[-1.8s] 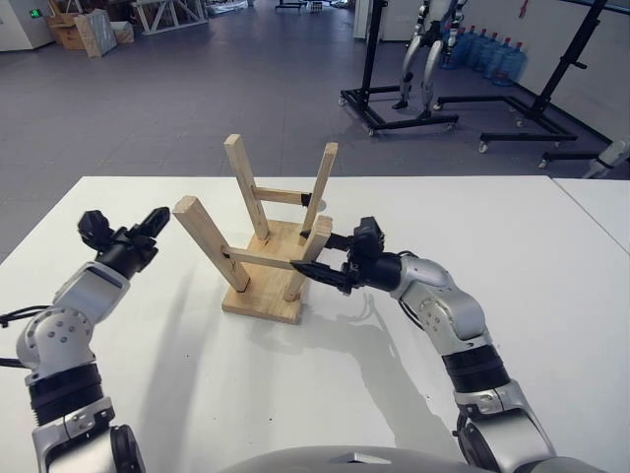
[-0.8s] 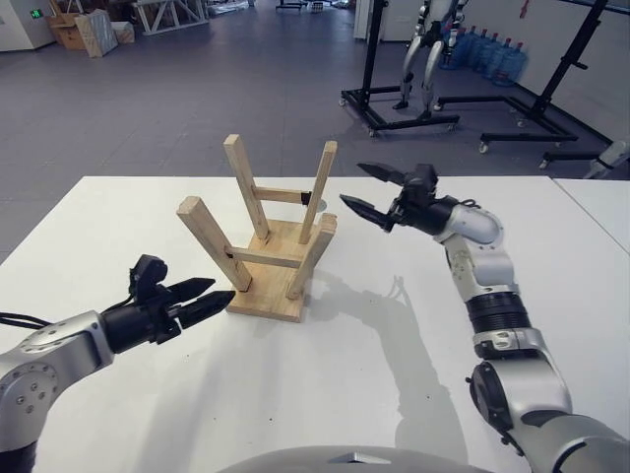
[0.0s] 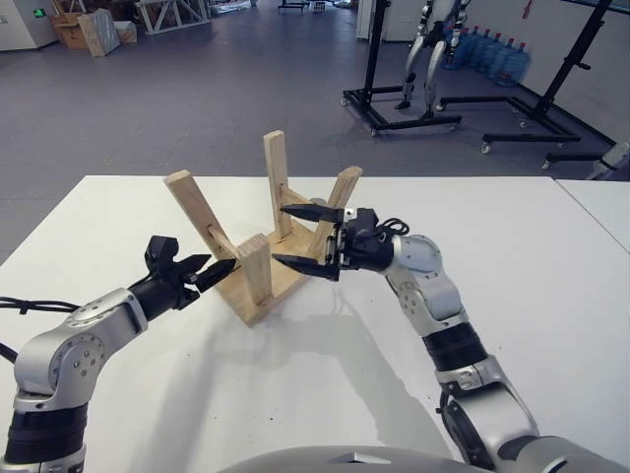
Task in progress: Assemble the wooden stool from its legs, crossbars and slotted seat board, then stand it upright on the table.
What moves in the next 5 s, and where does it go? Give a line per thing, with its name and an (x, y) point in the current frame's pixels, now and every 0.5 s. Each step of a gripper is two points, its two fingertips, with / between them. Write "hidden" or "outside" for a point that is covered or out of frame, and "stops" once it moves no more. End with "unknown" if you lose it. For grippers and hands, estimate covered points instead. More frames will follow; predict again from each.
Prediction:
wooden stool: (266, 236) (276, 236) (286, 235) (294, 235) (294, 235) (292, 236) (283, 237) (283, 237) (301, 247) stops
left gripper: (236, 261)/(212, 255) (229, 261)/(204, 254) (221, 261)/(195, 252) (217, 263)/(191, 254) (229, 270)/(203, 266) (232, 269)/(208, 265) (205, 250)/(184, 240) (217, 264)/(196, 256) (238, 279)/(218, 269) (233, 278)/(211, 268) (188, 305)/(182, 277)
right gripper: (272, 255)/(280, 208) (363, 172)/(382, 134) (455, 88)/(484, 59) (499, 63)/(533, 45) (375, 236)/(394, 226) (350, 259)/(362, 243) (350, 267)/(369, 252) (347, 261)/(363, 247) (363, 274)/(378, 256) (370, 273)/(384, 256) (432, 281)/(437, 251)

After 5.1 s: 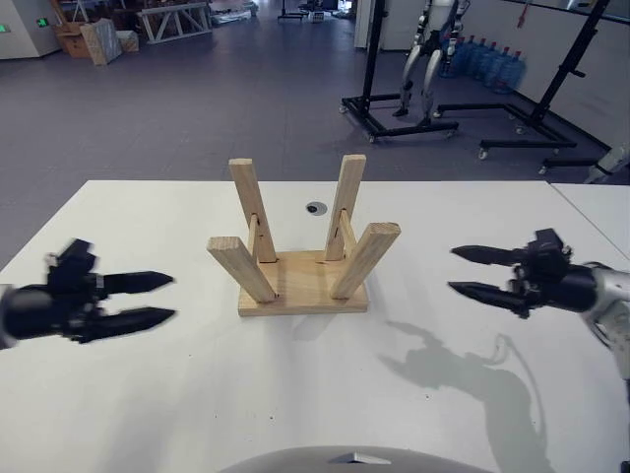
wooden stool: (301, 249) (301, 249) (301, 249) (301, 249) (302, 252) (307, 278) (313, 285) (314, 282) (312, 277) stops
left gripper: (177, 312)/(175, 279) (214, 296)/(208, 265) (234, 280)/(227, 249) (251, 268)/(244, 240) (251, 261)/(245, 243) (251, 215)/(245, 216) (259, 204)/(253, 211) (260, 189)/(254, 207) (207, 192)/(192, 208) (171, 276)/(150, 259) (227, 344)/(216, 311)
right gripper: (447, 284)/(450, 250) (399, 281)/(398, 245) (374, 270)/(375, 234) (354, 260)/(356, 228) (354, 249)/(356, 231) (349, 210)/(354, 211) (346, 201)/(352, 208) (353, 180)/(356, 200) (398, 175)/(408, 195) (433, 267)/(451, 246) (404, 342)/(409, 300)

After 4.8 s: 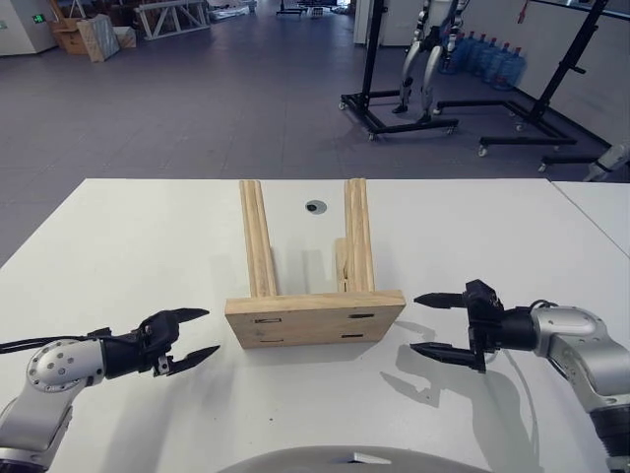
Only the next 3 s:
wooden stool: (312, 277) (314, 277) (316, 276) (318, 276) (312, 251) (307, 226) (301, 201)
left gripper: (220, 346)/(210, 311) (236, 341)/(226, 311) (251, 337)/(242, 311) (266, 332)/(258, 310) (255, 273)/(250, 264) (245, 215)/(242, 217) (234, 156)/(234, 170)
right gripper: (409, 345)/(413, 300) (396, 338)/(402, 300) (383, 330)/(390, 301) (369, 323)/(379, 302) (364, 268)/(371, 258) (359, 212)/(364, 214) (353, 157)/(356, 170)

